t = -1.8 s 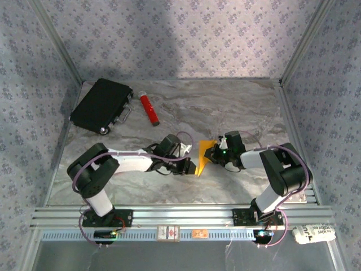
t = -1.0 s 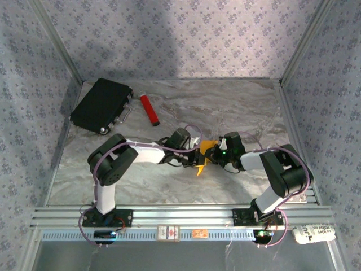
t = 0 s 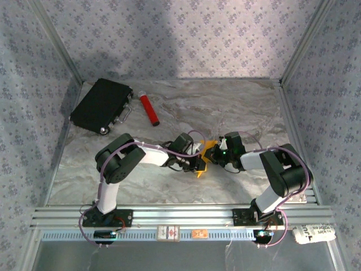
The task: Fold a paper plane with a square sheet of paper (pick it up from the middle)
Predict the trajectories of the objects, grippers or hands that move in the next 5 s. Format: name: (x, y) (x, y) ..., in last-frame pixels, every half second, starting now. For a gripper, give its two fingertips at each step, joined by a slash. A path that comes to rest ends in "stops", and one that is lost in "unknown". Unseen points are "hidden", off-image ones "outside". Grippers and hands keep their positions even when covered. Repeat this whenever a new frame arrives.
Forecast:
robot's left gripper: (206, 170)/(206, 170) (204, 174)/(204, 174) (200, 182)/(200, 182) (200, 172)/(200, 172) (205, 165)/(205, 165) (204, 168)/(204, 168) (199, 174)/(199, 174) (200, 163)/(200, 163) (204, 162)/(205, 162) (202, 164)/(202, 164) (199, 169)/(199, 169)

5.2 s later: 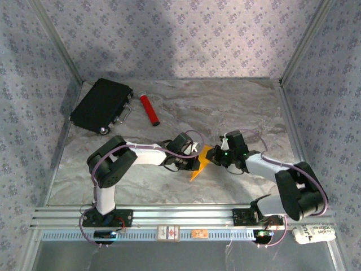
robot's left gripper: (199, 169)/(199, 169) (198, 169)/(198, 169) (198, 169)/(198, 169) (198, 169)/(198, 169) (198, 169)/(198, 169) (198, 169)/(198, 169) (196, 169)/(197, 169) (205, 163)/(207, 163) (203, 170)/(204, 170) (197, 174)/(199, 175) (190, 180)/(191, 180)
robot's right gripper: (206, 157)/(206, 157) (206, 159)/(206, 159) (210, 156)/(210, 156) (216, 150)/(216, 150) (221, 145)/(222, 146) (210, 153)/(211, 153) stops

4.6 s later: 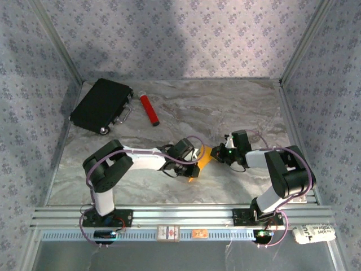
orange paper sheet: (204, 158) (204, 158) (204, 159) (204, 159) (204, 159) (204, 159) (205, 159) (205, 160) (198, 159) (195, 158) (194, 158)
robot's left gripper: (197, 176)/(198, 176) (189, 181)/(190, 181) (205, 165)/(206, 165) (205, 169)/(205, 169) (201, 170)/(202, 170) (200, 166)/(200, 166) (201, 166)/(201, 166) (200, 168)/(200, 168) (187, 165)/(190, 165) (174, 155)/(178, 155) (178, 163)/(181, 162)
robot's right gripper: (210, 154)/(211, 154) (210, 154)/(211, 155) (211, 154)/(211, 155) (211, 155)/(211, 155) (212, 155)/(212, 155) (212, 155)/(212, 155) (217, 152)/(218, 153) (224, 143)/(225, 144) (215, 155)/(217, 156) (209, 156)/(211, 157) (202, 161)/(204, 162)

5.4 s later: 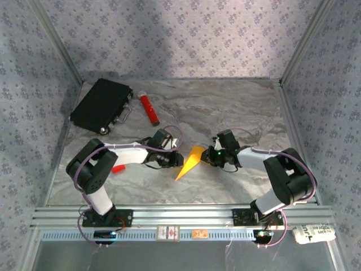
orange paper sheet: (194, 158) (195, 158) (195, 159) (196, 159) (196, 159) (195, 157) (186, 152) (181, 152) stops
robot's left gripper: (180, 165)/(183, 164) (182, 166)/(185, 166) (184, 167)/(188, 166) (188, 168)/(191, 167) (190, 168)/(193, 167) (192, 168)/(193, 168) (183, 158)/(183, 158) (179, 160)/(179, 160) stops
robot's right gripper: (201, 159)/(203, 160) (203, 157)/(205, 158) (203, 154)/(205, 155) (203, 154)/(205, 155) (203, 155)/(205, 156) (203, 155)/(205, 156) (203, 150)/(205, 152) (191, 154)/(195, 157) (182, 152)/(186, 154) (185, 154)/(185, 154) (185, 154)/(186, 154)

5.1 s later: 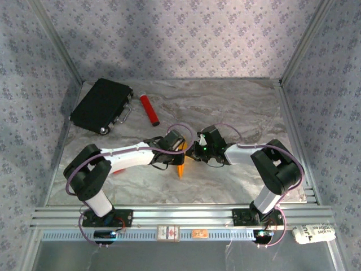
robot's right gripper: (185, 154)/(186, 154) (186, 155)/(186, 155) (186, 155)/(186, 156) (186, 155)/(186, 156) (186, 155)/(186, 156) (186, 156)/(186, 156) (186, 156)/(186, 156) (186, 156)/(186, 156) (188, 154)/(189, 155) (203, 152)/(206, 154) (204, 154)/(207, 156)

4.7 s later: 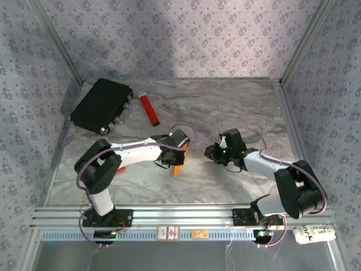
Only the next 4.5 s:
robot's left gripper: (177, 161)/(178, 161) (176, 162)/(179, 163) (176, 163)/(180, 163) (178, 163)/(186, 163) (180, 163)/(188, 162) (181, 157)/(191, 156) (134, 137)/(154, 135) (96, 135)/(116, 130) (102, 130)/(121, 128) (99, 131)/(118, 128)
robot's right gripper: (204, 154)/(207, 156) (204, 154)/(207, 156) (205, 154)/(207, 156) (207, 155)/(209, 157) (208, 154)/(210, 156) (213, 154)/(216, 156) (235, 129)/(255, 134) (237, 132)/(256, 131) (241, 131)/(260, 132) (241, 130)/(260, 131)

